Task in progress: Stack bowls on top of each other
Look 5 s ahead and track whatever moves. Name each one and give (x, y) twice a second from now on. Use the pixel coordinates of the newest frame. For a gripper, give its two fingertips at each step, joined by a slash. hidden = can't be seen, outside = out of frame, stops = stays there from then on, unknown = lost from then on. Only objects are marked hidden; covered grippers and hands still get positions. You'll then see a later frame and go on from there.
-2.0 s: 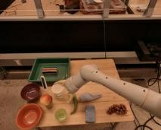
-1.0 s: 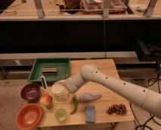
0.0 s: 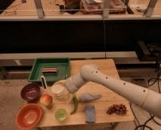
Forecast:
robot's right gripper: (64, 101)/(53, 85) (64, 101)/(53, 85) (63, 82)/(47, 74) (60, 71)/(43, 66) (57, 72)/(38, 68) (54, 72)/(35, 69) (48, 75)/(28, 75) (38, 81)/(18, 85) (41, 84)/(21, 88) (43, 87)/(24, 91) (45, 89)/(26, 92)

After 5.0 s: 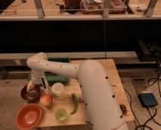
dark purple bowl: (31, 93) (31, 93) (31, 93) (30, 90) (23, 83) (15, 81) (14, 93) (18, 101) (20, 106) (22, 110) (30, 116)
robot's right gripper: (45, 89)/(26, 92) (44, 91)/(28, 94) (39, 91)/(34, 92) (39, 89)/(34, 90) (34, 80)/(28, 81) (28, 78)/(21, 78) (28, 92)/(21, 92) (31, 100)/(24, 101) (33, 105)/(26, 106) (37, 106)/(20, 110) (40, 107)/(16, 113)

